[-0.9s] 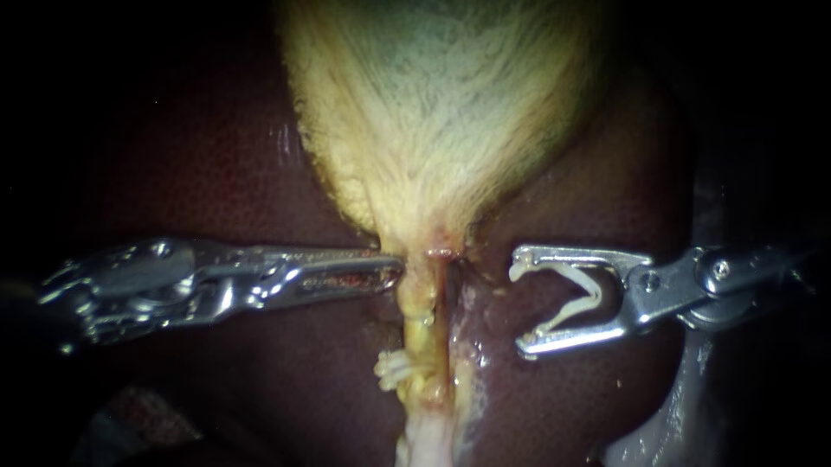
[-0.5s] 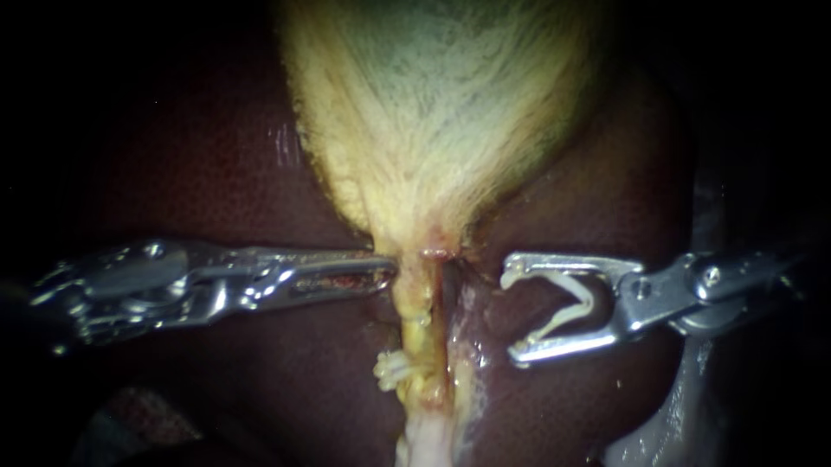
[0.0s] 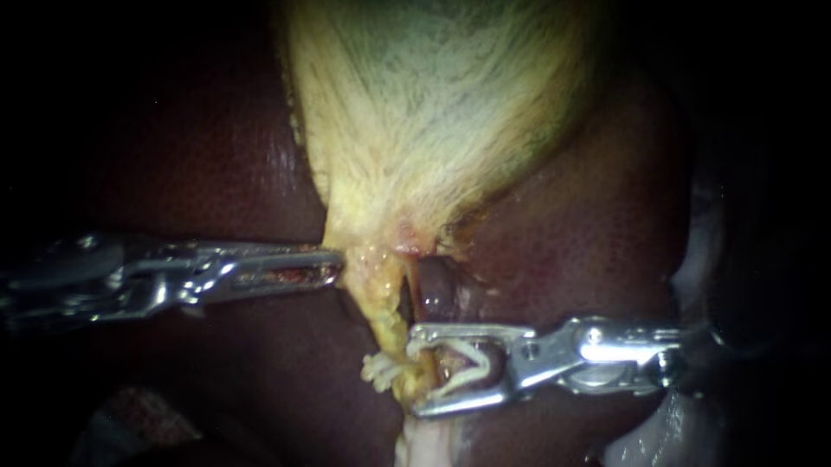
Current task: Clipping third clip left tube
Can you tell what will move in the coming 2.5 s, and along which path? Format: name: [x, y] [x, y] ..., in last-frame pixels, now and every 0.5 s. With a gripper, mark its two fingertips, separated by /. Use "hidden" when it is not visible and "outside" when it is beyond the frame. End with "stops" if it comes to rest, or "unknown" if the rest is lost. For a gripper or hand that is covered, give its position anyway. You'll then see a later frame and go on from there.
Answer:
white surgical clip: [452, 367] [428, 328] [401, 354] [379, 365] [384, 336] [387, 327]
left gripper: [341, 258]/[339, 275] [347, 267]/[343, 283] [352, 270]/[349, 287] [358, 273]/[356, 289] stops
right gripper: [412, 333]/[410, 411] [396, 293]/[393, 362] [368, 322]/[366, 396] [344, 335]/[343, 409] [346, 304]/[344, 375] [346, 314]/[343, 342]

